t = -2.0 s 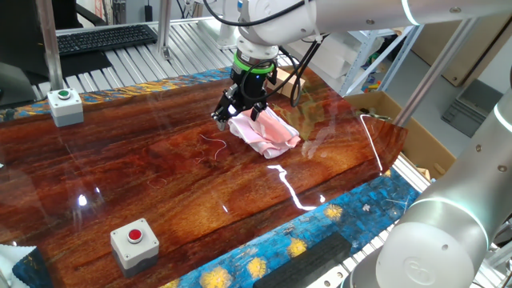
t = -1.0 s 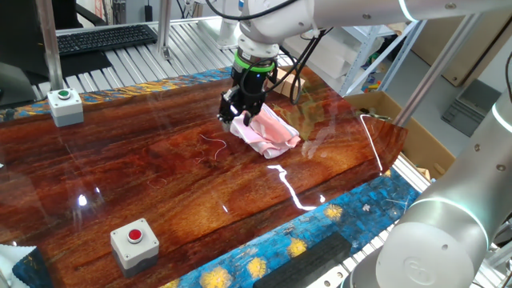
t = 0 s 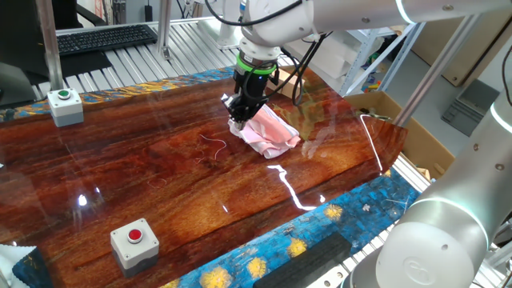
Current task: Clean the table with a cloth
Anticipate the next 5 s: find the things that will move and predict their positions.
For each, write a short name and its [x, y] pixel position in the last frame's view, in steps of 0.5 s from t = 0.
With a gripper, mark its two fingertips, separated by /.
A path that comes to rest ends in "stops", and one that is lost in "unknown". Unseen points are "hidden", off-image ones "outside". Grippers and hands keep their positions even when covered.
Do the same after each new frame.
gripper: [237, 129]/[237, 129] [242, 128]/[242, 128] [244, 127]/[252, 124] [240, 124]/[261, 116] [240, 119]/[266, 109] [243, 117]/[268, 107] [246, 117]/[271, 107] [249, 116]/[272, 107] [248, 122]/[272, 114] [250, 123]/[268, 114] [254, 123]/[264, 118]

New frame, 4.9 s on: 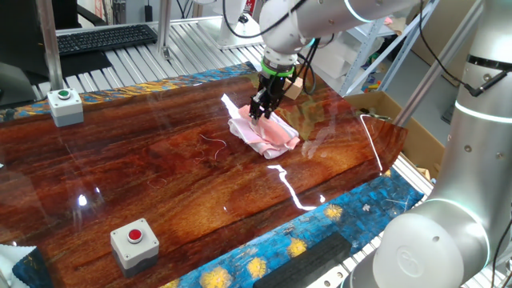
gripper: [253, 124]/[267, 117] [256, 122]/[262, 120] [259, 121]/[259, 121] [259, 121]/[259, 121] [259, 121]/[259, 121] [258, 122]/[260, 121] [253, 123]/[266, 118] [248, 123]/[272, 113] [247, 125]/[271, 115] [244, 129]/[269, 120] [242, 131]/[267, 122]

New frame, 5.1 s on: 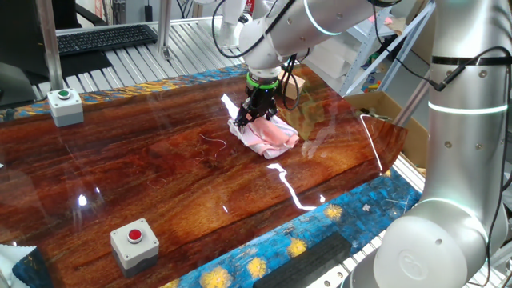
pink cloth: [264, 133] [263, 134] [263, 134] [262, 134] [260, 134] [258, 134] [254, 135] [246, 138] [234, 142] [227, 145] [220, 149]
gripper: [241, 132]/[266, 123] [240, 136]/[265, 127] [241, 138]/[263, 128] [248, 135]/[259, 130] [249, 135]/[256, 133] [247, 134]/[254, 132] [245, 133]/[251, 132] [237, 133]/[243, 132] [225, 136]/[233, 135] [214, 140]/[222, 139] [205, 144]/[213, 144]

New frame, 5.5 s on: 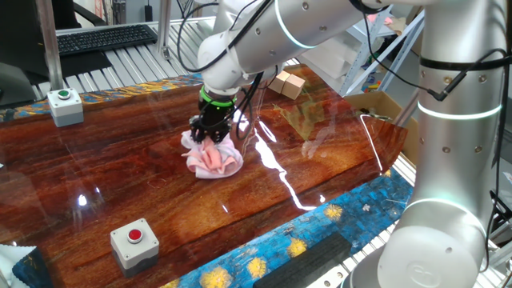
pink cloth: [212, 154] [210, 155] [207, 158] [204, 160] [204, 160] [205, 160] [204, 160] [203, 161] [199, 162] [188, 168] [180, 171]
gripper: [199, 149]/[207, 149] [194, 152]/[203, 152] [191, 154]/[199, 155] [191, 154]/[199, 155] [191, 155]/[199, 155] [192, 155]/[200, 154] [191, 156]/[199, 154] [191, 156]/[199, 154] [184, 157]/[192, 157] [174, 162]/[183, 161] [166, 165]/[175, 165]

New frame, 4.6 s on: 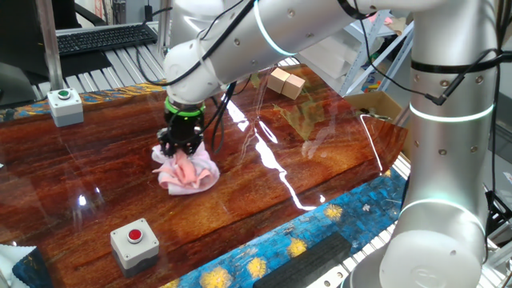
pink cloth: [186, 169] [178, 172] [170, 174] [164, 169] [162, 165] [163, 164] [164, 163] [165, 163] [166, 163] [169, 162] [173, 161]
gripper: [173, 162]/[181, 162] [165, 166]/[174, 166] [158, 168]/[167, 167] [153, 165]/[163, 165] [151, 160]/[160, 161] [152, 160]/[161, 160] [152, 161]/[160, 160] [152, 161]/[160, 160] [152, 162]/[160, 160] [155, 161]/[163, 159] [162, 160]/[169, 158]

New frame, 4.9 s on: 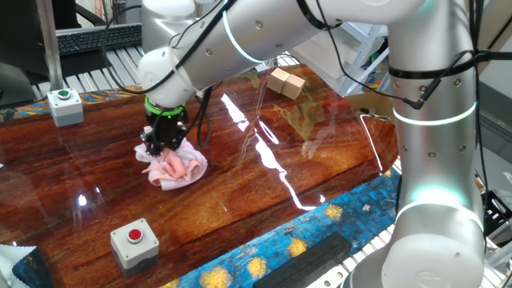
pink cloth: [171, 161] [179, 160] [190, 158] [198, 156] [200, 155] stops
gripper: [159, 160]/[167, 158] [166, 160]/[173, 157] [175, 159]/[183, 156] [184, 157]/[191, 155] [188, 155]/[195, 153] [189, 155]/[195, 152] [189, 154]/[195, 152] [187, 155]/[196, 153] [183, 155]/[201, 151] [178, 153]/[202, 149] [179, 154]/[202, 149]

